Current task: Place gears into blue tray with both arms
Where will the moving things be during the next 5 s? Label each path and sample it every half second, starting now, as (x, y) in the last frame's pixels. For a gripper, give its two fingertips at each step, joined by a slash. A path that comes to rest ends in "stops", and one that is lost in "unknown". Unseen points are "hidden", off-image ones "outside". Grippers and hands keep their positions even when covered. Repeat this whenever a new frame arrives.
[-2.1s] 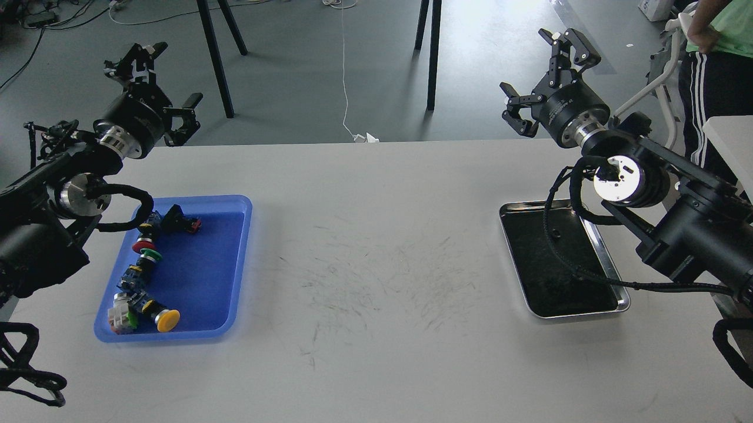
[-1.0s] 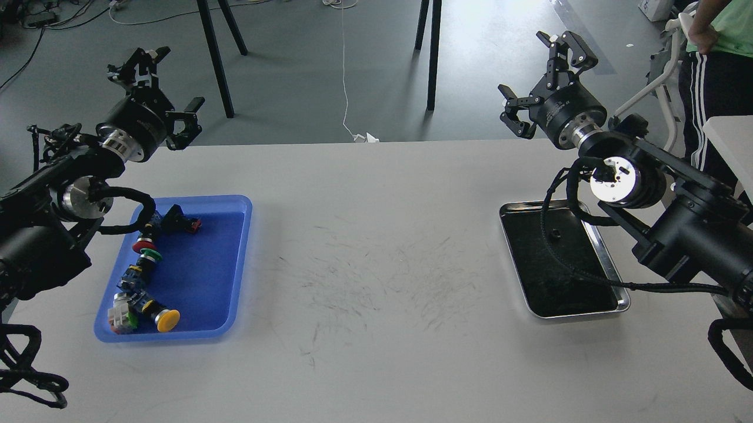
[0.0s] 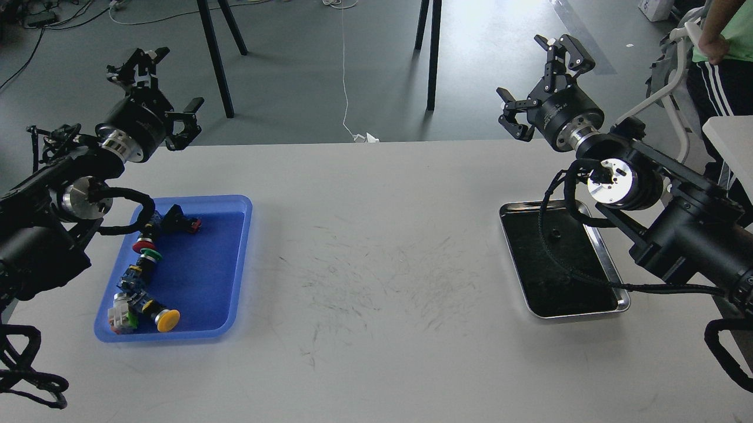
robot's right gripper: (539, 40)/(503, 87) (533, 52)/(509, 102) (535, 39)/(508, 90) (504, 79)/(491, 127) (514, 78)/(521, 123) (520, 141)/(554, 155) (561, 224)/(597, 204) (578, 273)/(609, 247) (578, 286)/(603, 261) (573, 291)/(591, 272) (574, 289)/(588, 273)

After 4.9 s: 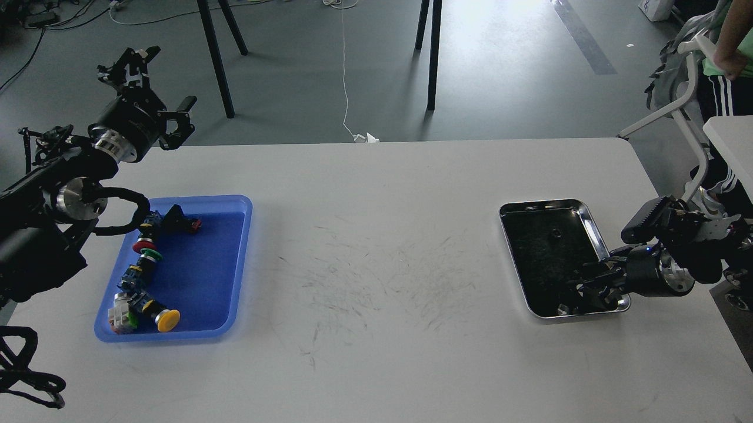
small black gear: (576, 275) (576, 275) (569, 277) (531, 213) (377, 166) (316, 213) (340, 248) (348, 273) (350, 288) (337, 285) (335, 284)
robot's left gripper: (156, 52)/(191, 97) (156, 52)/(191, 97) (152, 51)/(188, 95) (141, 49)/(178, 94) (141, 51)/(177, 96) (138, 48)/(175, 94) (121, 44)/(159, 90) (106, 35)/(146, 83) (100, 33)/(141, 81) (97, 33)/(138, 81) (97, 38)/(132, 78)
robot's right gripper: (573, 289)/(587, 273) (574, 289)/(588, 274) (574, 283)/(575, 281) (540, 224)/(541, 223) (385, 163)/(386, 162) (316, 214)/(317, 213) (349, 245)/(350, 244) (349, 281)/(350, 280) (348, 294)/(354, 281) (341, 295)/(354, 268) (336, 287)/(351, 260)

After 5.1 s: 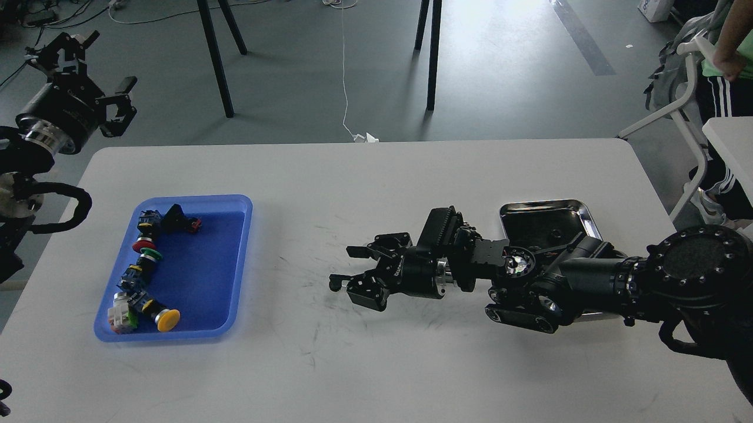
robot's left gripper: (94, 37)/(130, 77) (110, 44)/(160, 84) (127, 62)/(170, 103) (136, 68)/(171, 113) (194, 83)/(207, 130) (192, 80)/(196, 125) (251, 168)/(232, 193) (278, 216)/(252, 223) (307, 237)/(281, 224) (308, 220)/(280, 209) (316, 256)/(293, 230)
robot's right gripper: (335, 285)/(351, 257) (309, 198)/(338, 177) (311, 66)/(345, 72) (408, 1)/(429, 29) outside/(489, 31) (520, 2)/(523, 41) (540, 18)/(539, 57) (539, 26)/(539, 65) (543, 27)/(542, 66) (548, 31)/(546, 70) (589, 44)/(578, 85)

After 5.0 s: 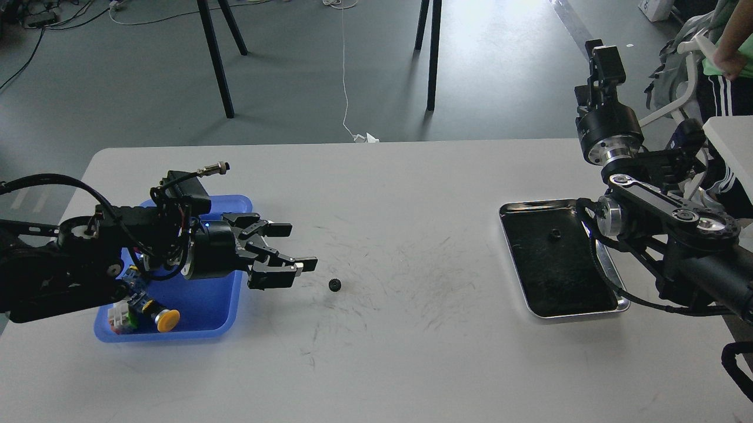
small black gear: (335, 284) (335, 284) (335, 284) (335, 284) (335, 284) (335, 284) (335, 284) (335, 284) (335, 278) (326, 265) (253, 222)
robot's left gripper: (316, 258)/(293, 231) (322, 284)/(308, 252) (319, 294)/(309, 266) (319, 301)/(308, 274) (349, 303)/(340, 274) (346, 297)/(337, 270) (340, 295)/(333, 275) (339, 294)/(332, 277) (336, 287)/(332, 276) (335, 270)/(331, 262) (252, 222)/(247, 215)
robot's right gripper: (590, 43)/(579, 85) (605, 41)/(586, 84) (606, 46)/(585, 88) (601, 59)/(581, 100) (599, 63)/(580, 104) (600, 63)/(581, 104) (598, 64)/(580, 105) (597, 65)/(579, 106) stops

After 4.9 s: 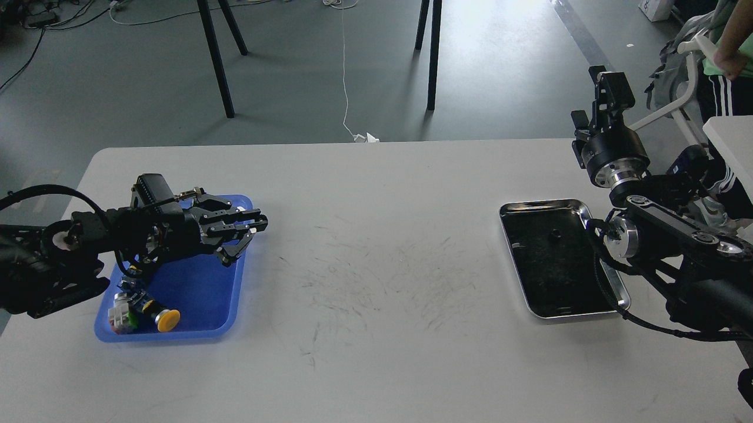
small black gear: (261, 221) (200, 232) (196, 247) (201, 258) stops
robot's left gripper: (262, 224)/(258, 217) (202, 235)/(196, 228) (200, 248)/(190, 237) (198, 228)/(183, 216) (157, 113)/(133, 126) (147, 63)/(143, 101) (203, 81)/(199, 118) (247, 51)/(248, 93) (246, 47)/(251, 91) (235, 47)/(242, 90) (228, 42)/(237, 86)
robot's right gripper: (595, 69)/(578, 109) (592, 67)/(575, 108) (593, 67)/(575, 107) (591, 65)/(573, 106) (594, 58)/(579, 99) (613, 38)/(604, 82) (576, 75)/(587, 110) (540, 128)/(569, 139) (548, 193)/(581, 180) (591, 211)/(628, 199) (566, 231)/(601, 216)

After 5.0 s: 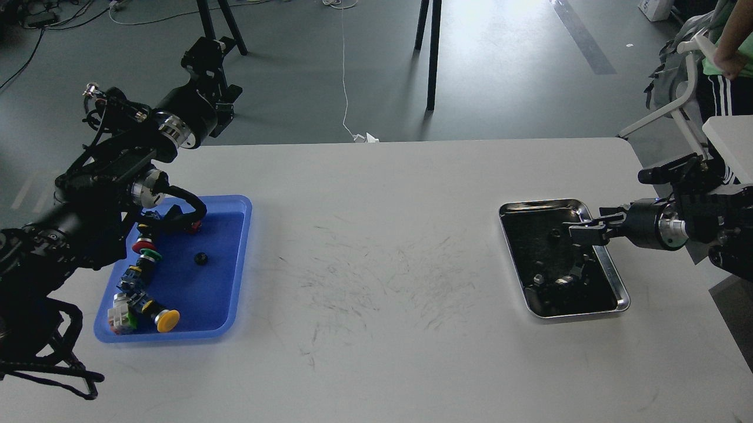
small black gear: (555, 235) (555, 235) (555, 235) (553, 237) (547, 240) (543, 237) (529, 208) (443, 174) (363, 196) (351, 230) (340, 265)
robot's left gripper: (228, 42)/(237, 86) (221, 43)/(232, 87) (220, 44)/(231, 88) (215, 45)/(228, 89) (213, 45)/(226, 90) (213, 45)/(226, 89) (210, 45)/(223, 89) (188, 36)/(205, 81) (171, 33)/(189, 79) (168, 35)/(186, 81) (161, 34)/(180, 80)
robot's right gripper: (567, 230)/(602, 216) (555, 240)/(589, 224) (551, 245)/(581, 231) (551, 242)/(580, 228) (546, 247)/(566, 236) (548, 246)/(559, 239) (537, 220)/(543, 216) (448, 170)/(453, 166) (323, 213)/(327, 209) (319, 257)/(324, 251) (335, 278)/(339, 272)

